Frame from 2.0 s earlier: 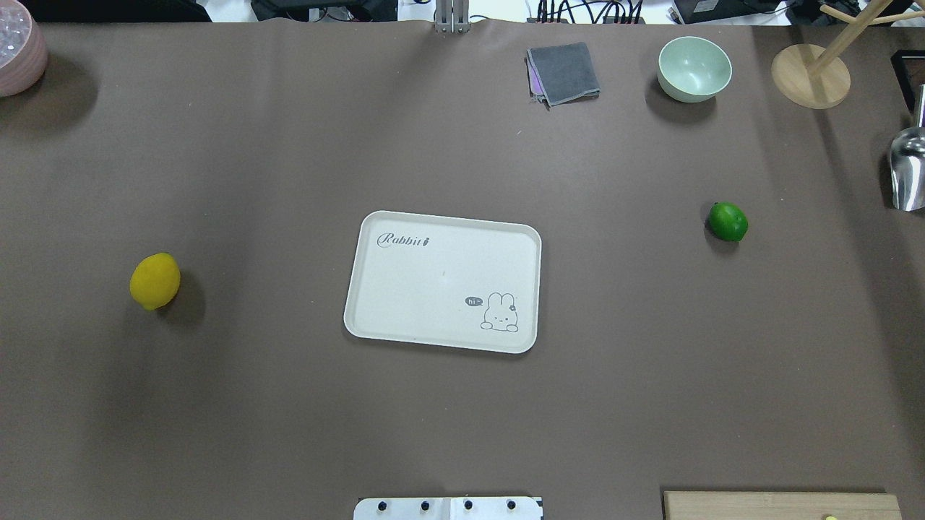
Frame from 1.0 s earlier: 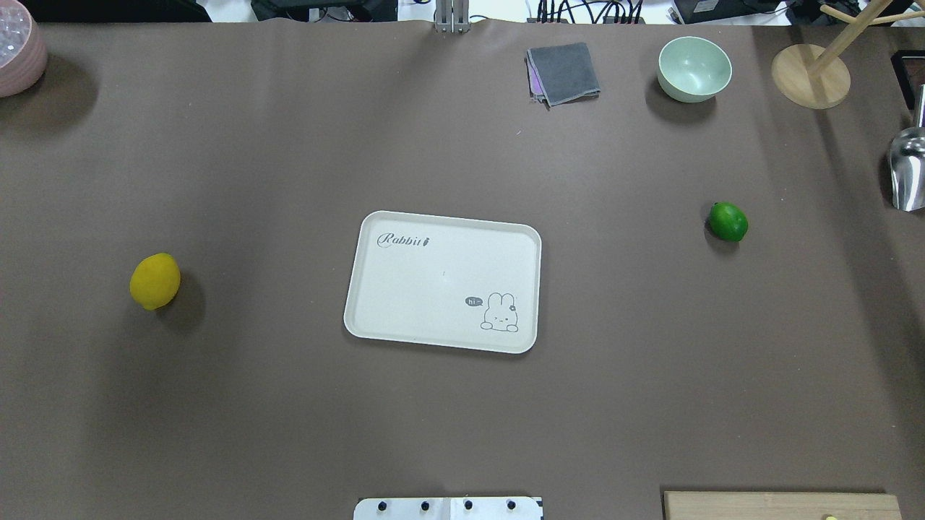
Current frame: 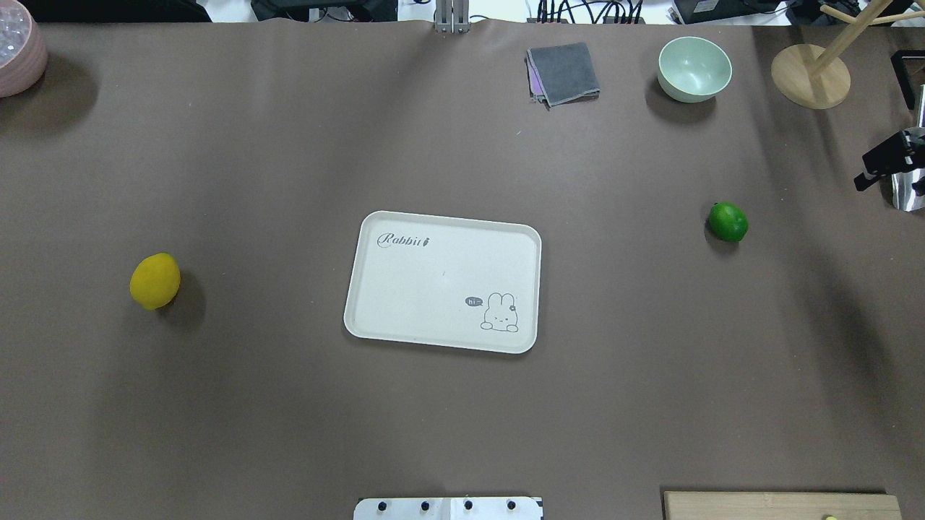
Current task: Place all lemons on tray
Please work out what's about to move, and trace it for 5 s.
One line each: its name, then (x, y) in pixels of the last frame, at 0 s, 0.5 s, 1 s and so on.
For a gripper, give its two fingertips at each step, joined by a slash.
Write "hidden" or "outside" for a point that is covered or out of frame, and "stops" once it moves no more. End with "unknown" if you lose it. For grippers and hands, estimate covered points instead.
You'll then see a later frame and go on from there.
yellow lemon: (155, 280) (155, 280) (155, 280) (155, 280) (155, 280) (155, 280) (154, 282) (151, 283) (137, 269) (103, 224) (70, 180)
green lime: (727, 221) (727, 221) (727, 221) (727, 221) (727, 221) (727, 221) (726, 220) (699, 206) (660, 206) (597, 233) (534, 260)
robot's left gripper: outside outside/(64, 183) (55, 224)/(121, 212) (76, 256)/(137, 244) (90, 270)/(151, 258) (109, 279)/(166, 268) (115, 284)/(169, 274) (127, 282)/(164, 275) (129, 282)/(167, 273) (95, 254)/(135, 244) (41, 190)/(88, 180)
robot's right gripper: (859, 186)/(914, 190) (797, 187)/(850, 187) (773, 197)/(825, 194) (722, 203)/(772, 198) (706, 214)/(751, 206) (706, 234)/(748, 225) (714, 232)/(740, 226) (704, 219)/(728, 214) (644, 218)/(667, 211) (552, 245)/(573, 233) (499, 285)/(519, 269)

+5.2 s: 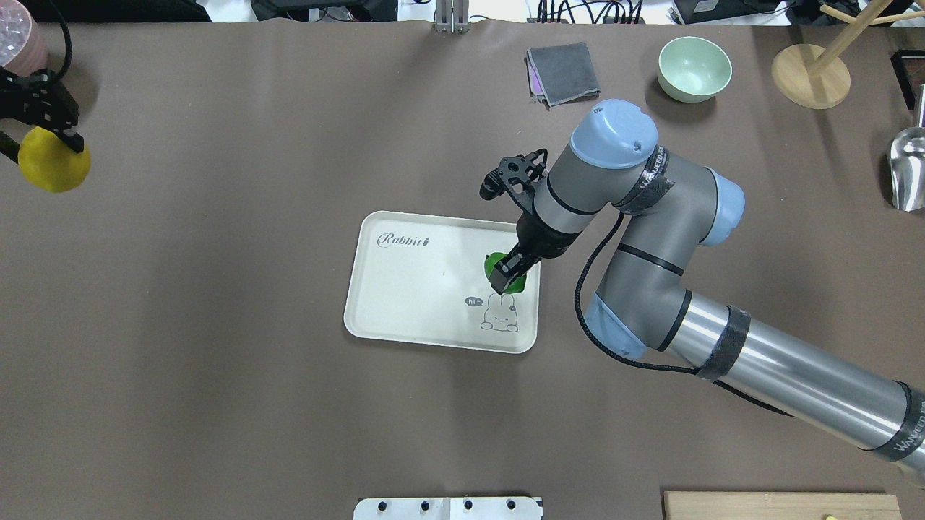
yellow lemon: (53, 159) (88, 157) (122, 155) (221, 180) (343, 214) (393, 255) (398, 262) stops
robot's left gripper: (27, 158)/(77, 147) (23, 134)/(77, 124) (75, 147)/(128, 139) (208, 176)/(256, 167) (329, 206)/(371, 198) (373, 252)/(411, 244) (379, 259)/(414, 253) (368, 258)/(421, 251) (300, 213)/(355, 211) (161, 174)/(218, 179) outside/(31, 190)
robot's right gripper: (499, 289)/(519, 272) (510, 253)/(545, 226) (593, 221)/(626, 196) (705, 230)/(732, 204) (816, 215)/(852, 194) (923, 198)/outside outside outside outside outside outside

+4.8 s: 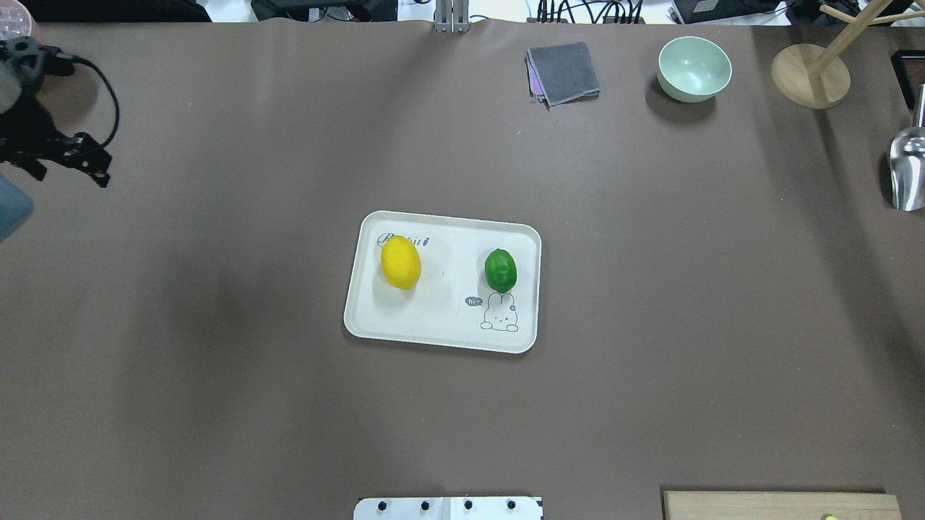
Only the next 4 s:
robot's left gripper: (44, 175)/(103, 182) outside outside outside outside outside outside stops

